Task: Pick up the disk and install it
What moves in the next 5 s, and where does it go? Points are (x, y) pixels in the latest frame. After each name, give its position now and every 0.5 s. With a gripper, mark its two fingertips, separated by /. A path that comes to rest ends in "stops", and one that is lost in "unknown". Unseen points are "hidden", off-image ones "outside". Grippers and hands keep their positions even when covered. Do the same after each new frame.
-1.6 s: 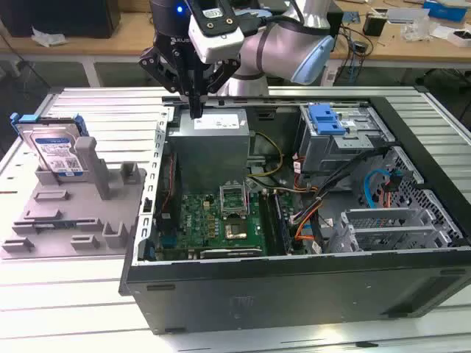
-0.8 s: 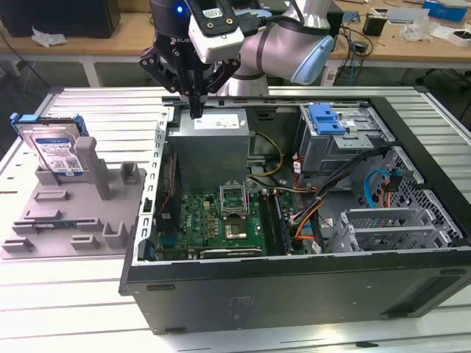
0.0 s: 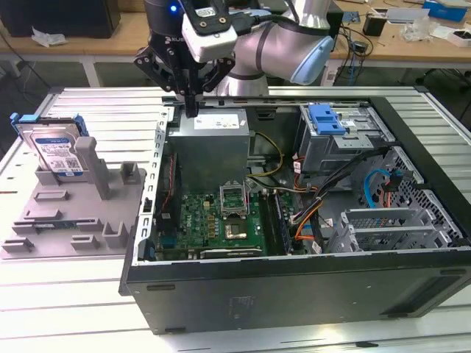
gripper: (200, 118)/(199, 118) (188, 116)/(187, 116) (175, 113)/(175, 113) (165, 110)/(165, 110) (157, 109)/(157, 109) (145, 107)/(145, 107) (132, 104)/(132, 104) (122, 102)/(121, 102) (111, 100)/(110, 100) (98, 98)/(98, 98) (86, 95)/(86, 95)

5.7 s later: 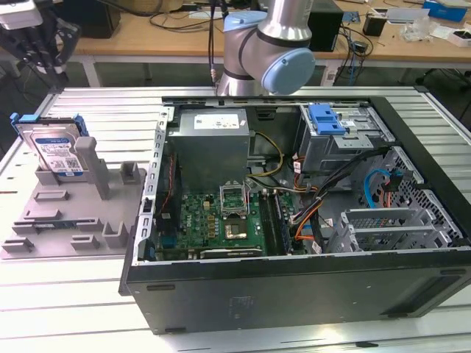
gripper: (67, 90)/(67, 90) (59, 89)/(59, 89) (59, 89)/(59, 89) (59, 89)/(59, 89) (59, 89)/(59, 89) (56, 90)/(55, 90) (55, 90)/(55, 90) (54, 91)/(54, 91) (54, 91)/(53, 91) (57, 91)/(48, 93) (56, 92)/(47, 94)

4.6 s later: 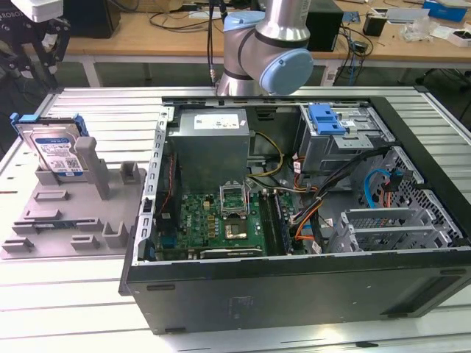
gripper: (57, 92)/(48, 94) (56, 92)/(47, 95) (62, 90)/(37, 98) (61, 90)/(37, 99) (61, 91)/(38, 101) (59, 92)/(37, 102) (59, 92)/(36, 102) (58, 91)/(38, 102) stops

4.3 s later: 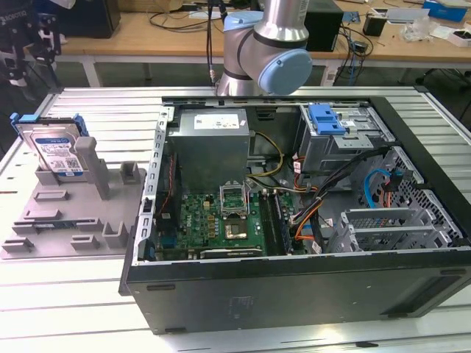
gripper: (56, 91)/(38, 103) (56, 91)/(40, 103) (55, 90)/(42, 103) (55, 90)/(44, 103) (53, 90)/(43, 103) (44, 90)/(33, 102) (34, 91)/(24, 103) (33, 94)/(24, 106) (30, 100)/(22, 113) (32, 103)/(23, 116) (34, 105)/(24, 118)

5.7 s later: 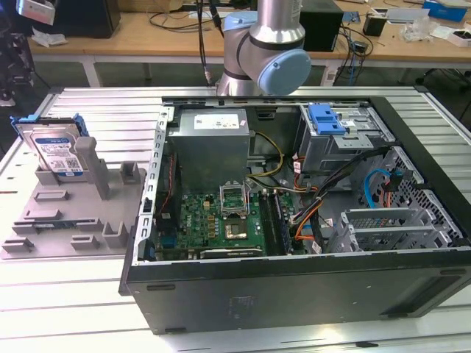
gripper: (36, 107)/(26, 120) (38, 109)/(27, 123) (39, 111)/(29, 125) (41, 113)/(31, 126) (42, 115)/(32, 129) (44, 119)/(34, 132) (44, 121)/(34, 134) (43, 122)/(33, 135) (44, 124)/(35, 138) stops

